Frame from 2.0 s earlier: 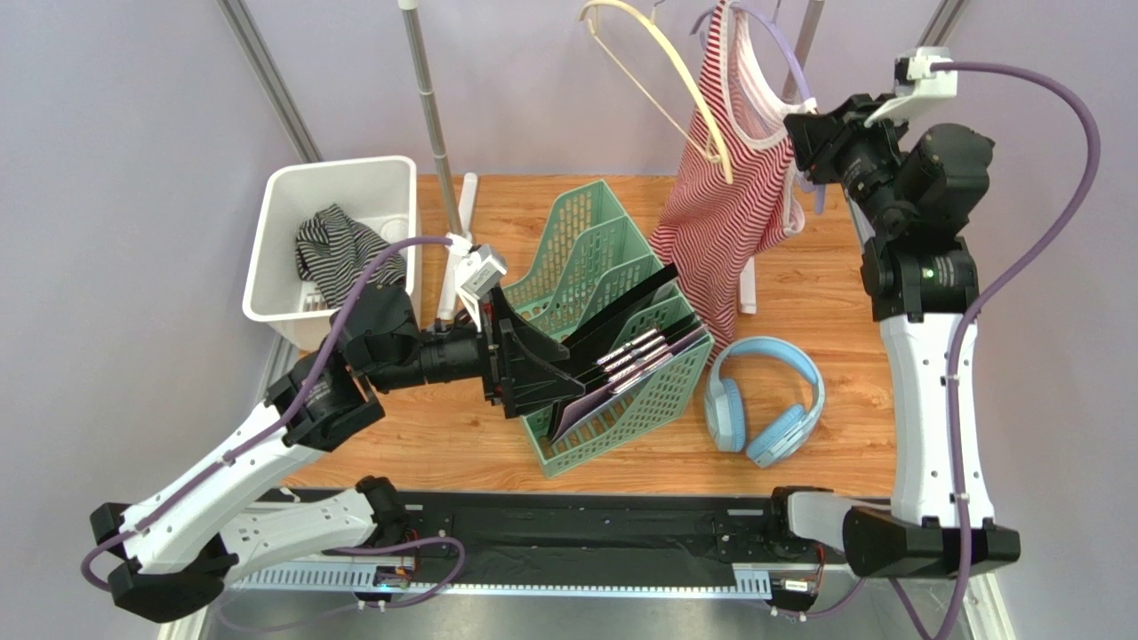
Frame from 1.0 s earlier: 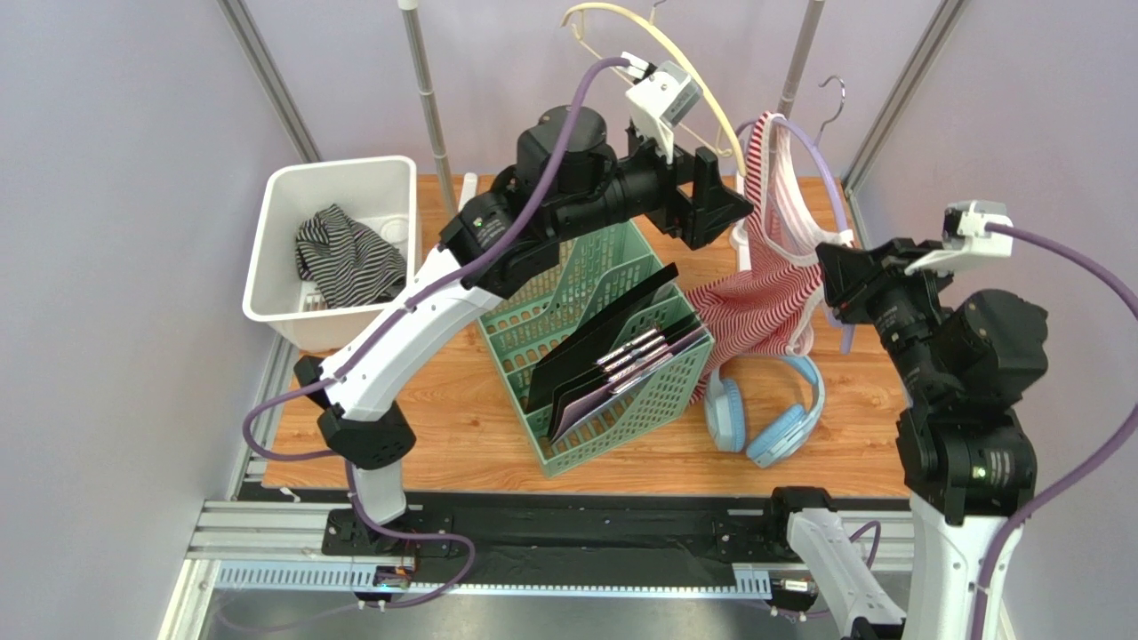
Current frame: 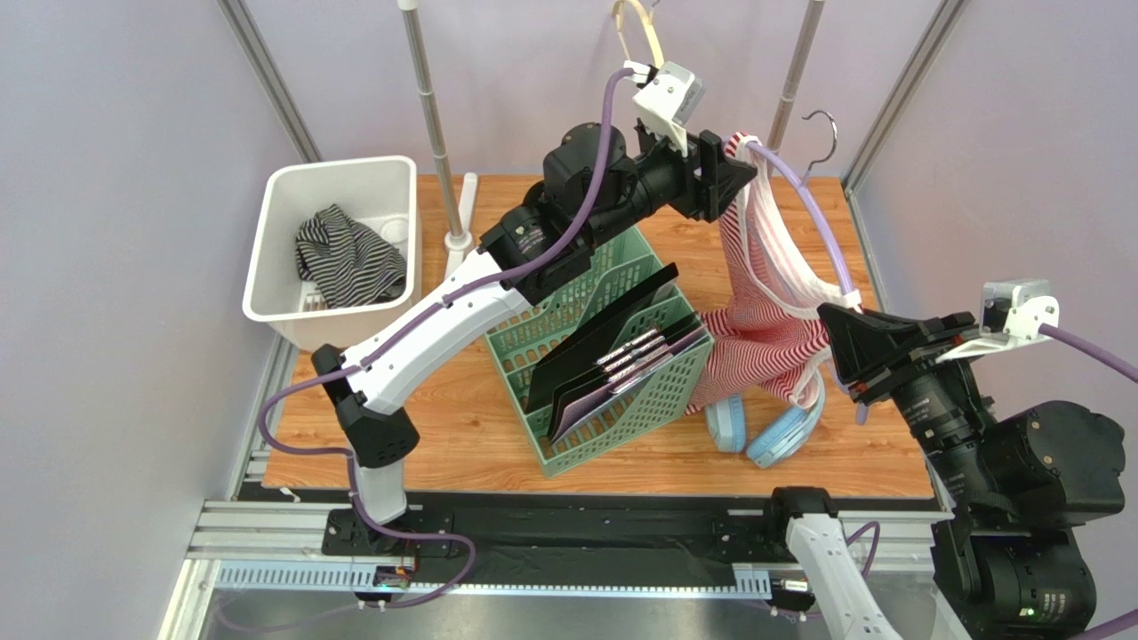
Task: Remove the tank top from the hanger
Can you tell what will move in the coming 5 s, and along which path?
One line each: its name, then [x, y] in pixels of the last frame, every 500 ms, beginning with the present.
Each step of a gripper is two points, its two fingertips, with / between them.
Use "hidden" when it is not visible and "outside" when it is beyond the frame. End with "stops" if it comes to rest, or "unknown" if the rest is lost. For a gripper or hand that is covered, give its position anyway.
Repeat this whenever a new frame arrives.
red and white striped tank top: [761, 306] [758, 304] [756, 304] [752, 301] [749, 305] [753, 310] [753, 318] [753, 323] [754, 327] [753, 332] [751, 337]
purple hanger: [811, 245] [806, 249] [801, 252] [795, 258] [789, 268] [792, 272] [793, 279] [792, 283] [792, 285] [793, 288] [784, 296]
robot's left gripper: [724, 149]/[758, 170] [709, 141]/[736, 152] [714, 153]/[728, 158] [703, 154]/[703, 154] [682, 139]/[682, 139] [685, 145]/[685, 145] [683, 168]/[683, 168] [686, 179]/[686, 179] [669, 175]/[678, 177] [636, 175]/[669, 181] [651, 158]/[688, 170]
robot's right gripper: [826, 300]/[832, 300] [822, 306]/[828, 304] [817, 307]/[823, 306] [812, 314]/[818, 312] [818, 338]/[823, 336] [827, 343]/[832, 340] [833, 336]/[839, 335] [851, 342]/[856, 340] [845, 339]/[851, 338] [852, 344]/[858, 343] [839, 349]/[845, 347]

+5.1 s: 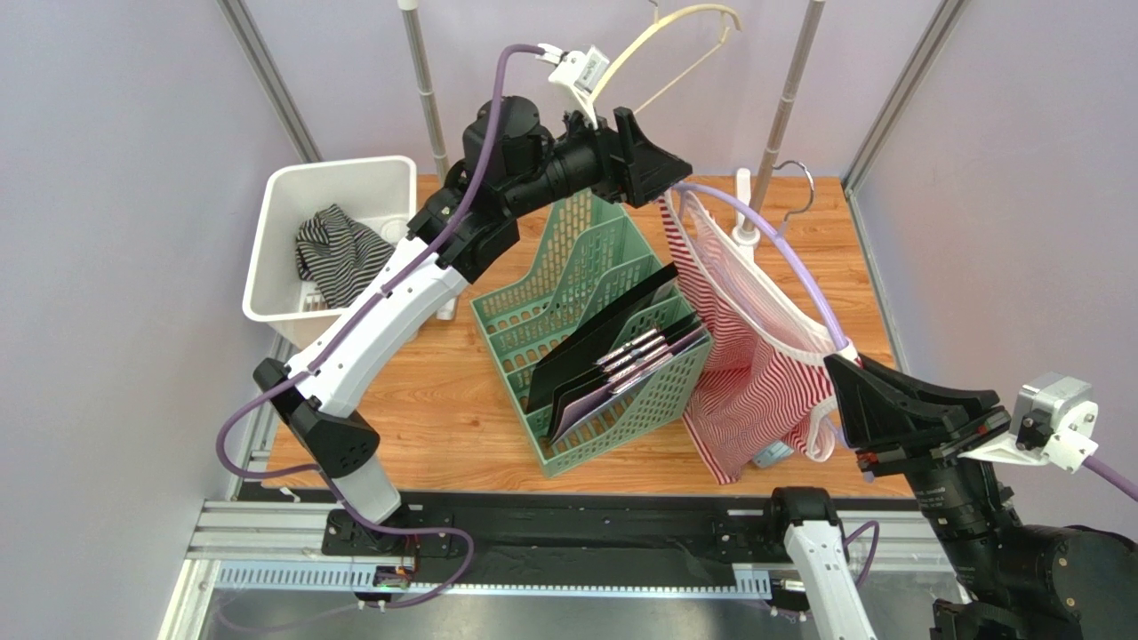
red and white striped tank top: [750, 338] [753, 334] [754, 332] [751, 330] [746, 323] [751, 313] [751, 308] [746, 296] [743, 276] [742, 280] [742, 313]
purple hanger: [782, 297] [790, 282] [793, 277] [790, 277] [785, 277] [800, 214] [795, 141] [780, 92] [764, 79] [757, 81] [751, 77]
robot's left gripper: [656, 153]/[690, 165] [651, 208]/[675, 217] [667, 186]/[690, 194] [674, 171]/[674, 171] [674, 166]/[674, 166] [669, 174]/[669, 174] [682, 186]/[682, 186] [691, 207]/[691, 207] [704, 230]/[704, 230] [715, 254]/[715, 254] [741, 305]/[741, 305]
robot's right gripper: [835, 349]/[841, 347] [850, 338]/[855, 336] [848, 337]/[854, 335] [847, 337]/[853, 335] [835, 331]/[840, 329] [849, 276]/[855, 275] [849, 197]/[853, 198] [811, 94]/[815, 96] [796, 75]/[800, 77] [788, 84]/[793, 86] [790, 121]/[836, 141]

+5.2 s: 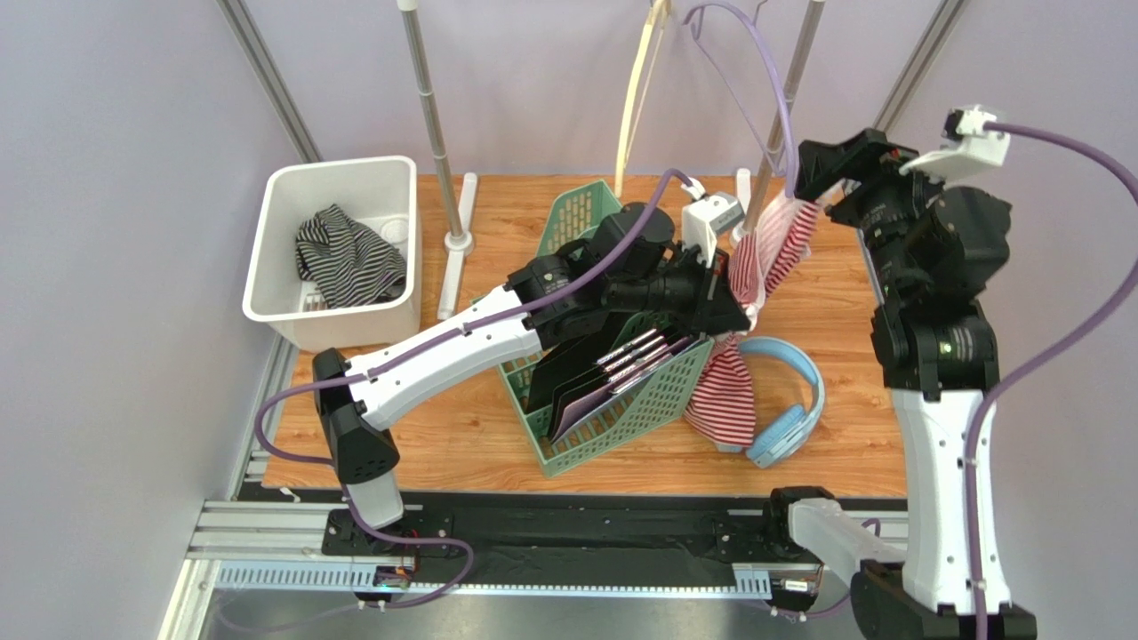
red and white striped tank top: [742, 325] [746, 386] [727, 375] [725, 378] [743, 363] [757, 316] [765, 238] [773, 259] [782, 261] [749, 255] [619, 185]
black folder: [599, 334] [599, 334] [599, 334] [599, 334] [599, 334] [599, 334] [599, 334] [599, 334] [599, 334] [599, 334] [577, 327]
robot's left gripper: [750, 325]/[750, 325] [751, 324]/[751, 324] [780, 234]/[780, 234] [818, 235]/[818, 235] [836, 252]/[836, 252] [717, 307]/[717, 307] [653, 306]/[682, 359] [678, 242]/[704, 316] [745, 249]/[767, 314] [748, 245]/[749, 245] [616, 145]/[616, 146]
robot's right gripper: [806, 141]/[855, 161] [783, 250]/[834, 260] [766, 336]/[818, 311] [730, 331]/[774, 309] [760, 304]/[762, 304] [804, 207]/[804, 207] [795, 170]/[795, 170] [794, 178]/[794, 178] [787, 186]/[787, 186] [795, 202]/[799, 198] [780, 237]/[814, 215]

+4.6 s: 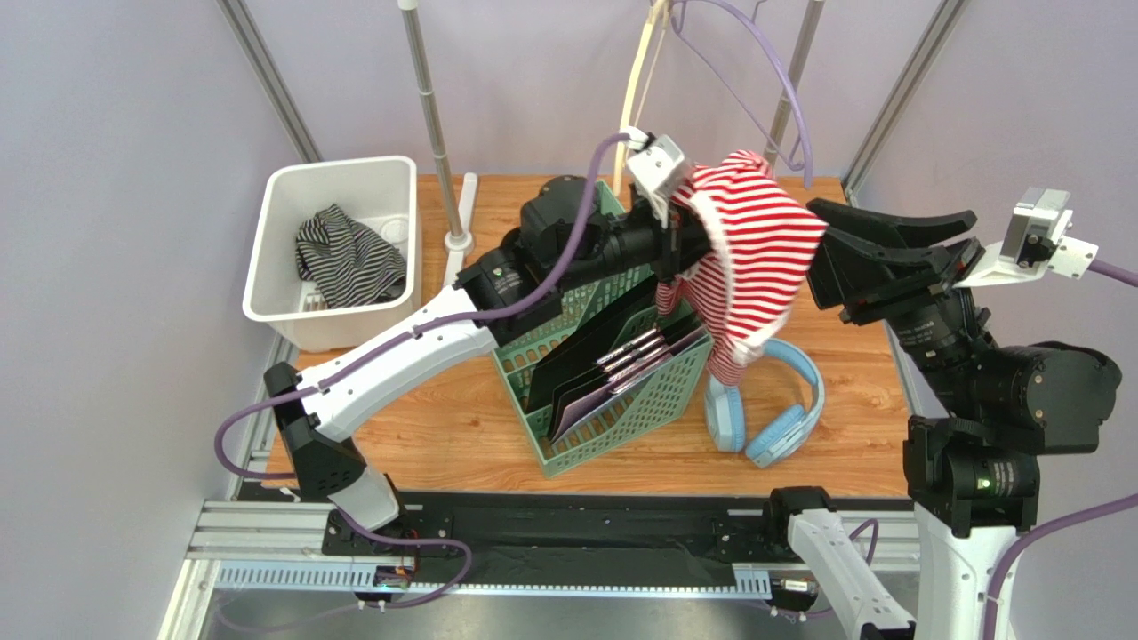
red and white striped tank top: [743, 254] [589, 179] [407, 165] [363, 181] [348, 209] [355, 251] [348, 261] stops
black folder: [599, 334] [576, 327] [581, 324] [593, 331] stops
robot's left gripper: [728, 231]/[728, 232] [569, 125]/[569, 125] [362, 116]/[363, 116] [338, 167]/[339, 167] [325, 209]/[325, 208] [351, 260]/[351, 259] [352, 274]/[365, 257] [322, 285]/[351, 241] [386, 270]/[428, 234] [473, 275]/[524, 268] [471, 349]/[506, 362]
robot's right gripper: [793, 212]/[810, 199] [774, 239]/[808, 220] [777, 258]/[815, 237] [768, 264]/[805, 244] [759, 276]/[794, 256] [752, 281]/[787, 262] [747, 285]/[781, 266] [745, 288]/[779, 269] [738, 278]/[771, 263] [741, 269]/[774, 271] [740, 345]/[777, 360]

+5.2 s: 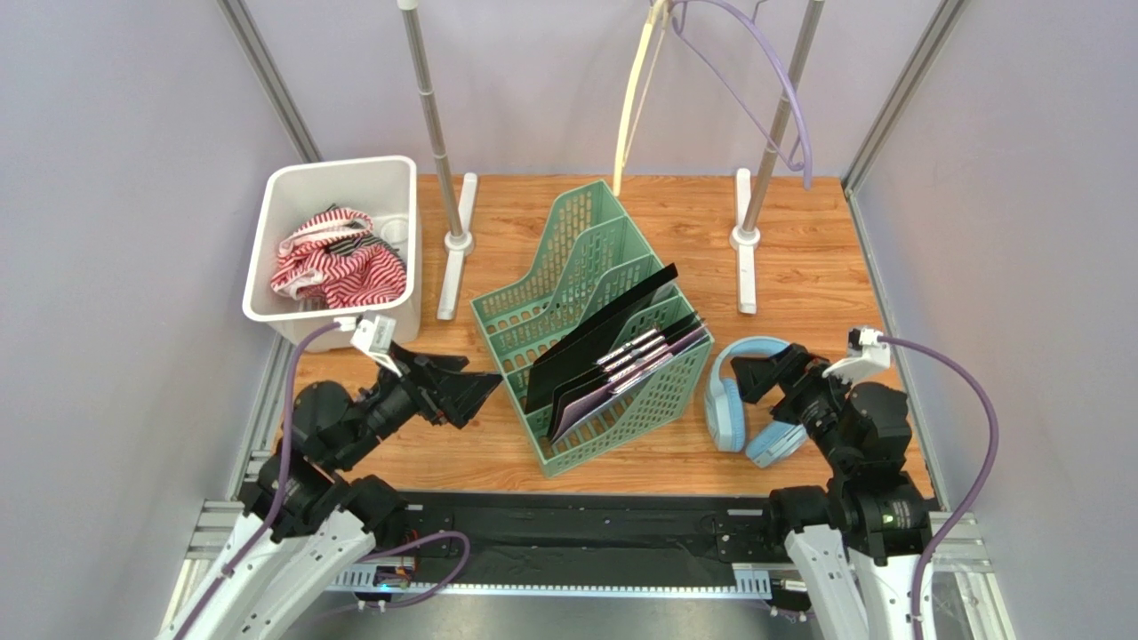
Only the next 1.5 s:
robot's left gripper: [468, 357]/[500, 371] [461, 369]/[488, 378] [475, 389]/[504, 391] [483, 393]/[510, 393]
robot's right gripper: [732, 356]/[769, 372] [734, 363]/[765, 382] [716, 370]/[741, 392] [706, 365]/[728, 382]

